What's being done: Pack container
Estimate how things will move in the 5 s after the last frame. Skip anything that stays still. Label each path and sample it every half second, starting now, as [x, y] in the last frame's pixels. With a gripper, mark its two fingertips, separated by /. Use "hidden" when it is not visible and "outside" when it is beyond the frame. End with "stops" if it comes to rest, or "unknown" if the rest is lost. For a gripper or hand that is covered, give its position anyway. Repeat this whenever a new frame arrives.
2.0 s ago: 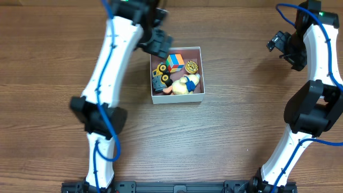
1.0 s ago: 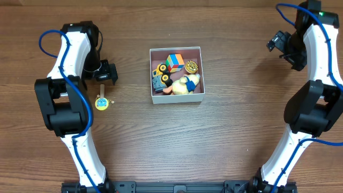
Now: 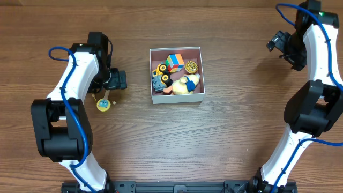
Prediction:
robot's left gripper: [97, 91]/[122, 88] [96, 99]/[120, 96] [94, 93]/[118, 91] [94, 92]/[118, 92] [97, 92]/[118, 92] [99, 92]/[117, 92] [100, 92]/[116, 92] [101, 95]/[118, 95] [103, 95]/[116, 94] [106, 95]/[113, 95] [107, 95]/[112, 95]

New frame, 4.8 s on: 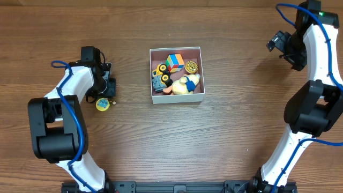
yellow rattle drum with wooden handle: [103, 101] [107, 102] [107, 97] [128, 77] [138, 81] [135, 92] stops
robot's left gripper: [106, 95]/[112, 95] [107, 95]/[111, 95] [108, 95]/[110, 95] [117, 61]/[120, 61] [178, 52]/[181, 54] [145, 54]/[158, 57] [115, 74]/[131, 76] [121, 92]/[136, 94] [123, 94]/[140, 98] stops

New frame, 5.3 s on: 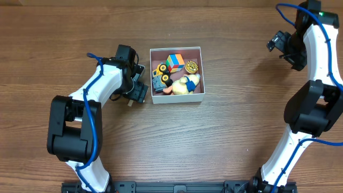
yellow rattle drum with wooden handle: [135, 92] [135, 92] [135, 92] [135, 92] [135, 92] [135, 92] [135, 91] [135, 88] [136, 79] [150, 55] [179, 77]
robot's left gripper: [124, 93]/[143, 99] [125, 93]/[142, 98] [127, 95]/[141, 100] [129, 95]/[139, 98] [128, 96]/[139, 99] [128, 97]/[138, 100] [130, 99]/[136, 101] [131, 99]/[134, 100] [132, 90]/[133, 91] [148, 58]/[150, 59] [165, 57]/[179, 65]

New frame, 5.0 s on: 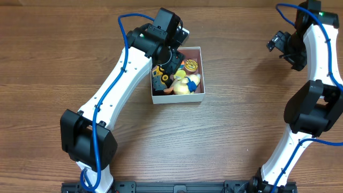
robot's left gripper: [166, 57]/[178, 65] [157, 56]/[181, 70] [127, 64]/[158, 80] [121, 98]/[151, 113] [127, 93]/[155, 108] [118, 83]/[146, 96] [99, 94]/[131, 104] [94, 98]/[126, 107] [95, 104]/[124, 110] stops

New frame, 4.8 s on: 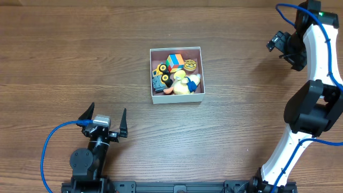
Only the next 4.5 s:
robot's right gripper: [271, 52]/[292, 67] [257, 41]/[280, 55] [244, 44]/[274, 56] [280, 53]/[309, 68] [254, 90]/[279, 92] [248, 100]/[276, 97] [247, 103]/[275, 98] [240, 107]/[266, 104] stops

